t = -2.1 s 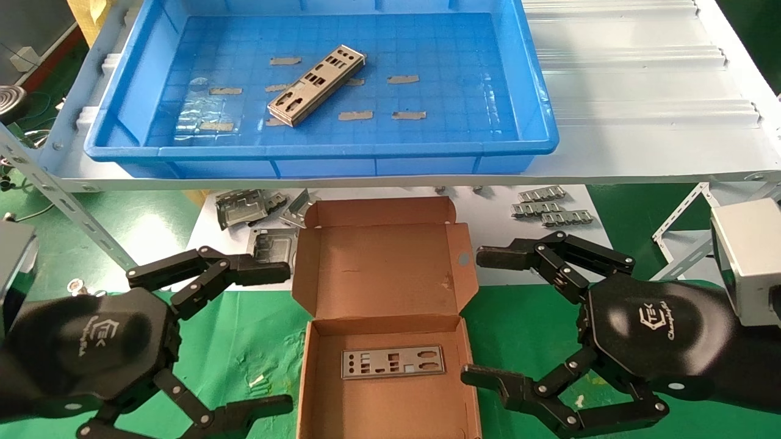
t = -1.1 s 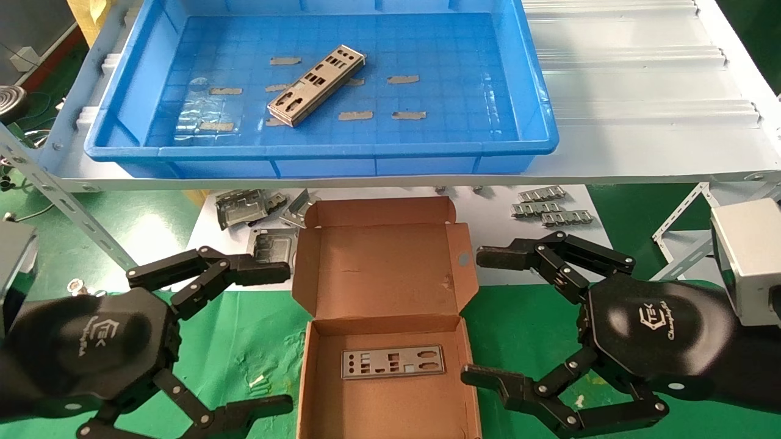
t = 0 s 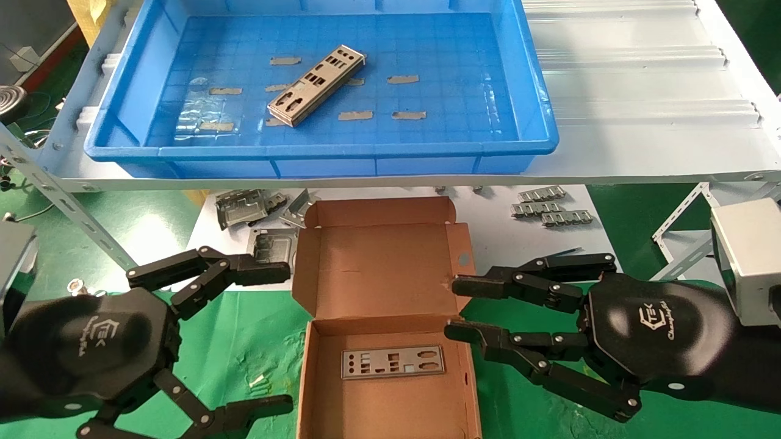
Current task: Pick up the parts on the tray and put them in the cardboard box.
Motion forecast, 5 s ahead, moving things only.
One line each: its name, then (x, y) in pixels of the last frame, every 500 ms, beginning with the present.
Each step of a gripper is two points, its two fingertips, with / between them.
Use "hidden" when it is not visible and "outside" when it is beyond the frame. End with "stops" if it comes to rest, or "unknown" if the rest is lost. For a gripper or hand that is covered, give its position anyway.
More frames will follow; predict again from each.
metal I/O shield plate: (316, 83) (316, 83) (316, 83) (316, 83) (316, 83) (316, 83) (316, 83) (312, 77) (312, 74) (312, 71) (310, 68)
robot's left gripper: (282, 391)/(282, 286) (290, 332)/(283, 239) (340, 116)/(311, 60) (368, 74)/(334, 37) (360, 79)/(324, 47) (354, 80)/(320, 50) (346, 76)/(321, 56) (342, 67)/(327, 55) stops
robot's right gripper: (450, 337)/(455, 283) (448, 315)/(449, 301) (448, 311)/(448, 305) (448, 311)/(448, 305) (448, 316)/(449, 301) (451, 338)/(455, 282) (461, 365)/(468, 264) (468, 376)/(474, 258) stops

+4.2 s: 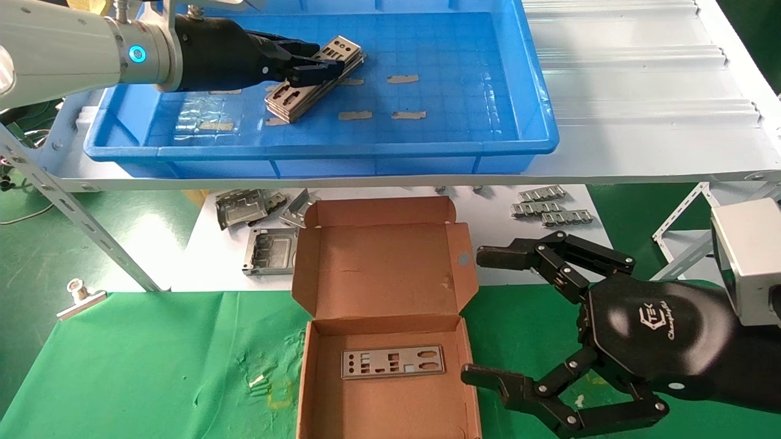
metal I/O shield plate: (312, 73) (311, 70) (310, 67) (309, 63) (330, 161) (351, 258) (372, 355) (380, 354) (387, 353) stops
robot's left gripper: (341, 66)/(326, 54) (341, 67)/(324, 53) (340, 58)/(326, 47) (340, 47)/(326, 36) (345, 51)/(334, 36) (332, 176)/(327, 151) (378, 344)/(377, 319) (407, 362)/(406, 341) (410, 365)/(409, 341) (414, 397)/(411, 351) (411, 414)/(405, 347)

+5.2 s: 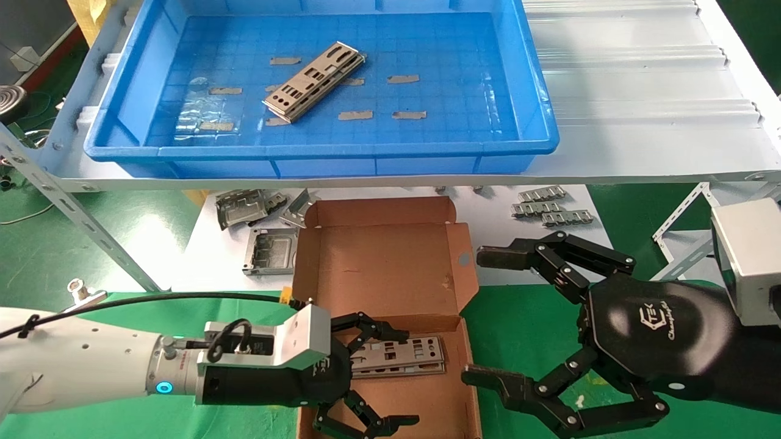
robot's left gripper: (407, 411)/(401, 341) (384, 386)/(375, 315) (353, 370)/(344, 293) (318, 369)/(311, 282) (284, 390)/(284, 285) stops

